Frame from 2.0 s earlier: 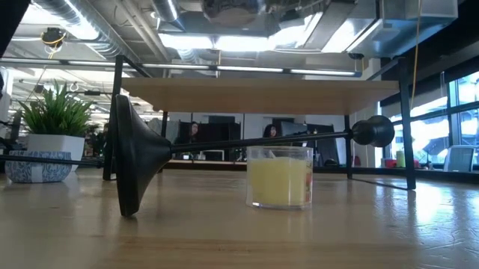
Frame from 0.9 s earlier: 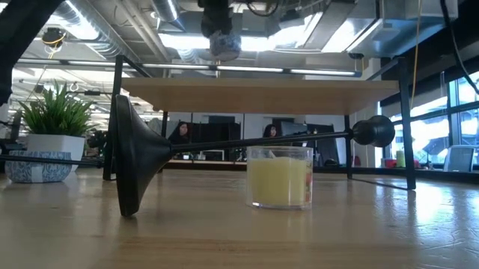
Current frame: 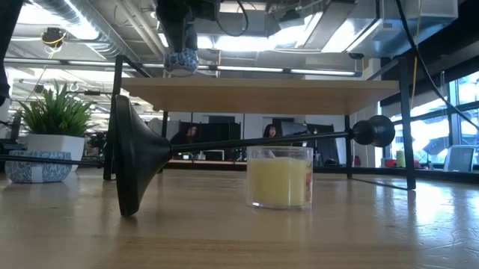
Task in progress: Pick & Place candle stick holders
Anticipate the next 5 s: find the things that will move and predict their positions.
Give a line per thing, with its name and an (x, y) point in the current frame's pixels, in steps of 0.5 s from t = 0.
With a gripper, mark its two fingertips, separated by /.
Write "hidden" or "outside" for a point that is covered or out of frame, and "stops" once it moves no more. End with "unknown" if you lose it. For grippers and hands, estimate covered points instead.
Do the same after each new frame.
robot's left gripper: (178, 52)/(178, 52) (180, 52)/(180, 52) (175, 60)/(175, 60) (187, 71)/(187, 71) (185, 80)/(185, 80) (184, 88)/(184, 88) (181, 87)/(181, 87) (180, 91)/(179, 87) (178, 88)/(177, 84) (178, 85)/(177, 81) (178, 86)/(175, 80)

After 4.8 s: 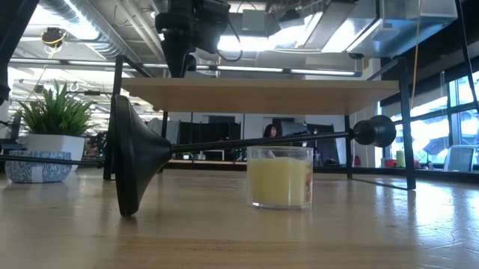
robot's left gripper: (177, 87)/(175, 83) (179, 82)/(176, 75) (184, 77)/(183, 74) (179, 83)/(179, 83) (192, 46)/(192, 46) outside outside outside (274, 14)/(274, 14) (274, 49)/(277, 39) (229, 87)/(235, 65)

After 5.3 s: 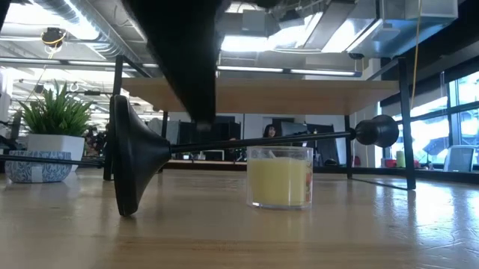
tall black candlestick holder: (253, 145) (253, 145) (259, 144) (268, 143) hidden hidden hidden hidden hidden hidden hidden
robot's left gripper: (204, 128)/(204, 124) (215, 144)/(217, 144) (212, 165)/(213, 167) (208, 104)/(208, 103) outside outside outside outside outside outside outside

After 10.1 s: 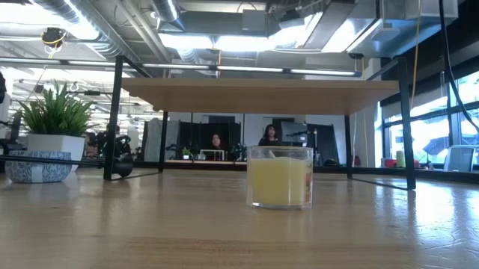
tall black candlestick holder: hidden hidden hidden (307, 6) (331, 4) (337, 14) (338, 30) (331, 42) (327, 48) stops
robot's right gripper: outside outside outside outside outside outside (332, 0)/(332, 1) (322, 17)/(322, 18) (321, 24)/(321, 25) (315, 31)/(315, 32) (316, 31)/(315, 35)

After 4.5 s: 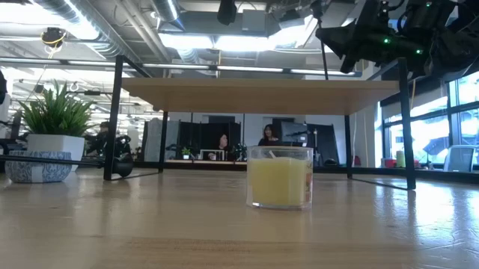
robot's right gripper: (315, 31)/(315, 32) (316, 31)/(315, 35) (316, 30)/(315, 35) (317, 25)/(316, 32) (323, 19)/(318, 35) (335, 14)/(329, 31) (347, 37)/(345, 52) (389, 14)/(381, 27) outside outside outside

